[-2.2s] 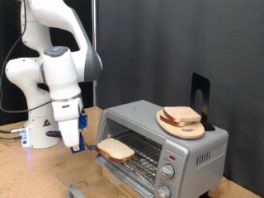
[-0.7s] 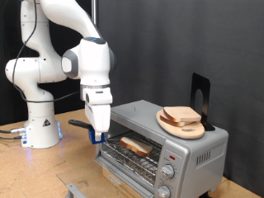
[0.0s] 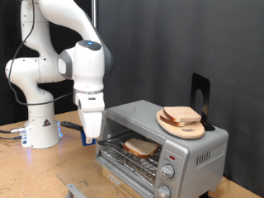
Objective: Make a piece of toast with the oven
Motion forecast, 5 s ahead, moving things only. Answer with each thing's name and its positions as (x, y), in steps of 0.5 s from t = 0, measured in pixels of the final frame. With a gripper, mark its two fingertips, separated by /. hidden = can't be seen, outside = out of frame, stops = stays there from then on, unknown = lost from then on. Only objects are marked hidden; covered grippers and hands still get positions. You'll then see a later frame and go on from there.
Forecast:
black spatula with blue grip block: (90, 137) (77, 137) (77, 133) (80, 118) (92, 107) (113, 100) (129, 97) (138, 98) (140, 102) (142, 104) (143, 104)
gripper: (89, 141)/(87, 136) (75, 141)/(74, 136) (74, 138)/(74, 132) (80, 116)/(80, 111) (87, 112)/(87, 107) (112, 104)/(111, 99) (129, 99)/(128, 95) (137, 100)/(135, 97) (139, 106)/(136, 99) (143, 105)/(139, 100) (144, 103)/(139, 99)

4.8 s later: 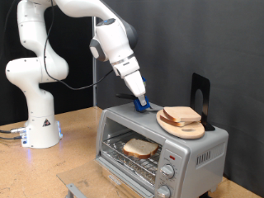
gripper: (143, 104)/(139, 99) (143, 102)/(138, 98) (138, 92)/(136, 87) (134, 88)/(134, 81) (115, 81)/(118, 73) (88, 82)/(92, 73) (82, 84)/(91, 70) (70, 89)/(85, 72) (47, 102)/(68, 86) (28, 113)/(48, 95) (23, 121)/(43, 102)

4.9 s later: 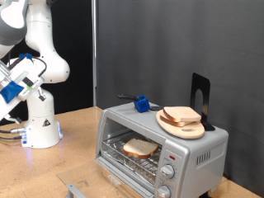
glass oven door with gray handle: (100, 186) (100, 186) (100, 186) (100, 186) (100, 186) (100, 186) (100, 186) (100, 186) (101, 183) (104, 175) (109, 165)
gripper: (23, 121)/(43, 102) (25, 119)/(42, 97) (28, 143)/(46, 123) (32, 165)/(51, 146) (25, 172)/(44, 152) (33, 178)/(51, 158) (46, 184)/(64, 164) (59, 184)/(75, 164) (68, 173)/(81, 152) (70, 152)/(80, 130) (77, 137)/(87, 114)

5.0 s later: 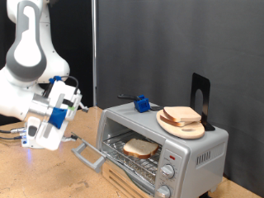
glass oven door with gray handle: (109, 165) (103, 178) (100, 186) stops
gripper: (77, 137)/(87, 114) (91, 123)/(103, 100) (76, 125)/(93, 106) (52, 142)/(71, 125) (43, 159)/(60, 139) (38, 169)/(55, 148) (38, 174)/(53, 151) (51, 190)/(65, 167) (66, 182)/(75, 158) (65, 169)/(72, 144) (78, 169)/(91, 145)

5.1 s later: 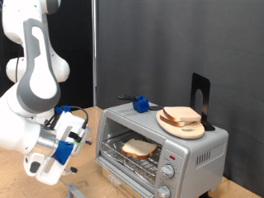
glass oven door with gray handle: (100, 186) (100, 186) (100, 186) (100, 186) (103, 178) (108, 169) (114, 161) (122, 153) (125, 152) (127, 151) (128, 150)
gripper: (77, 169)/(90, 145) (56, 178)/(72, 157) (52, 190)/(69, 170) (69, 177)/(79, 155) (73, 160)/(80, 137) (82, 153)/(91, 130) (89, 141)/(97, 117) (102, 130)/(111, 107) (105, 128)/(114, 106) (108, 125)/(116, 102) (106, 123)/(114, 101)

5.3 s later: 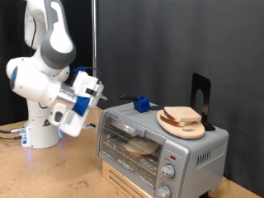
gripper: (96, 125)/(106, 103) (84, 124)/(94, 102) (80, 120)/(89, 96) (85, 129)/(96, 104) (97, 140)/(108, 114) (105, 142)/(114, 116) (110, 169)/(120, 141) (119, 160)/(124, 133) (137, 189)/(145, 161) (139, 195)/(146, 165) outside/(150, 182)

